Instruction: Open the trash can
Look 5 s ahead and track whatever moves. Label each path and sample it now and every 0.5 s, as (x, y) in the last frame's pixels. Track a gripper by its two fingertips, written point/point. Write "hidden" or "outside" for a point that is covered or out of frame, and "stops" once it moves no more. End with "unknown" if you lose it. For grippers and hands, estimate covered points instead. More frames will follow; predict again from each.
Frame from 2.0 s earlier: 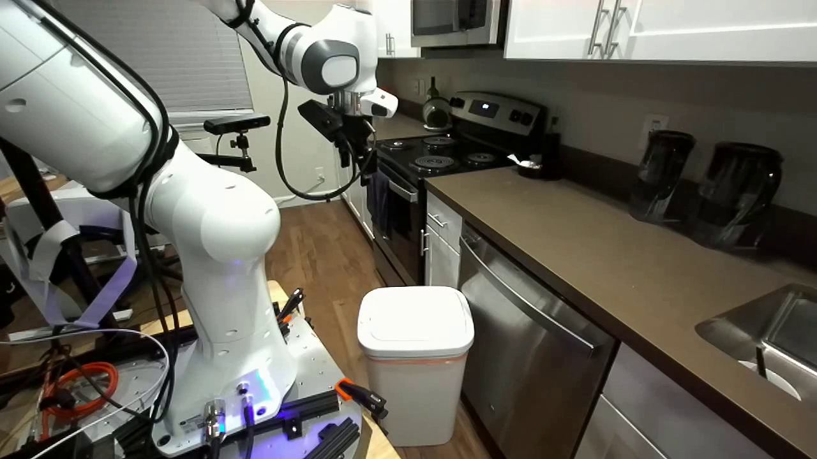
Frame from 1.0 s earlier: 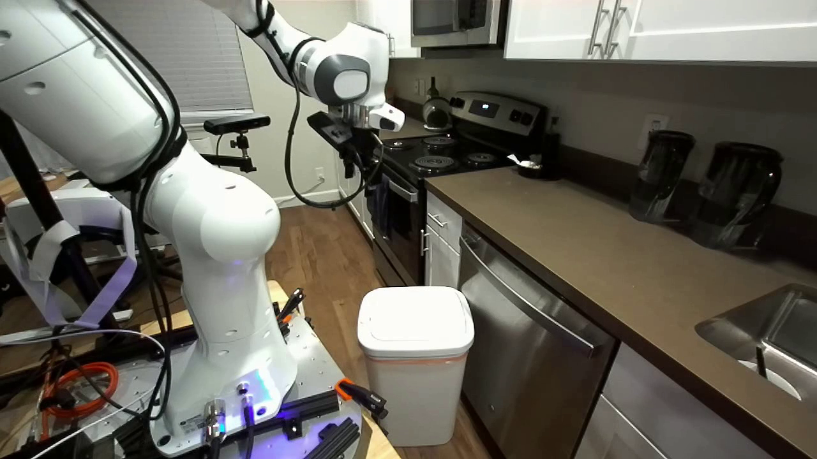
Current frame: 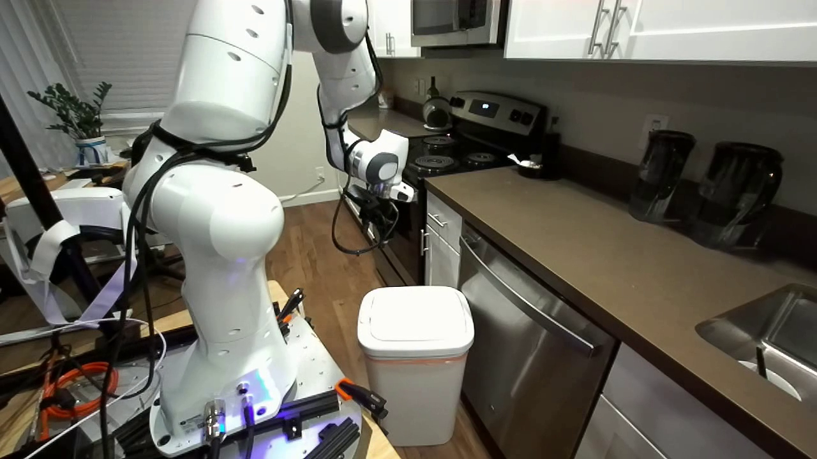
robot gripper: (380, 247)/(366, 231) (366, 263)/(357, 251) (354, 276)/(349, 268) (347, 285)/(344, 280) (340, 293)/(338, 291) (348, 293)/(347, 291) (352, 291)/(351, 288) (349, 294)/(347, 292) (349, 297)/(348, 295) stops

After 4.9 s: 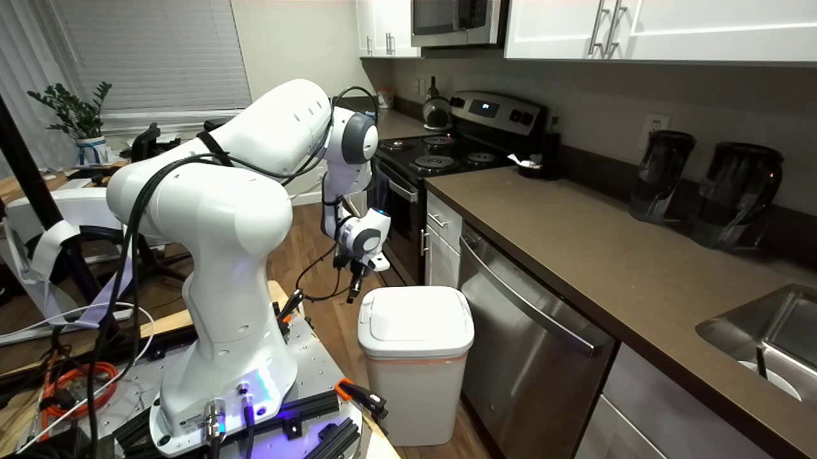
white trash can lid: (414, 314) (414, 314) (414, 314) (414, 314) (414, 314) (414, 314) (413, 313) (413, 311) (412, 310) (428, 301) (447, 291)
robot gripper: (350, 302)/(349, 300) (355, 302)/(353, 300) (357, 303)/(356, 300) (358, 304)/(357, 302) (358, 306)/(357, 303) (357, 308)/(355, 305) (357, 309)/(356, 306) (360, 309)/(359, 307) (362, 310)/(361, 307) (357, 292)/(355, 290) (350, 272)/(348, 270)

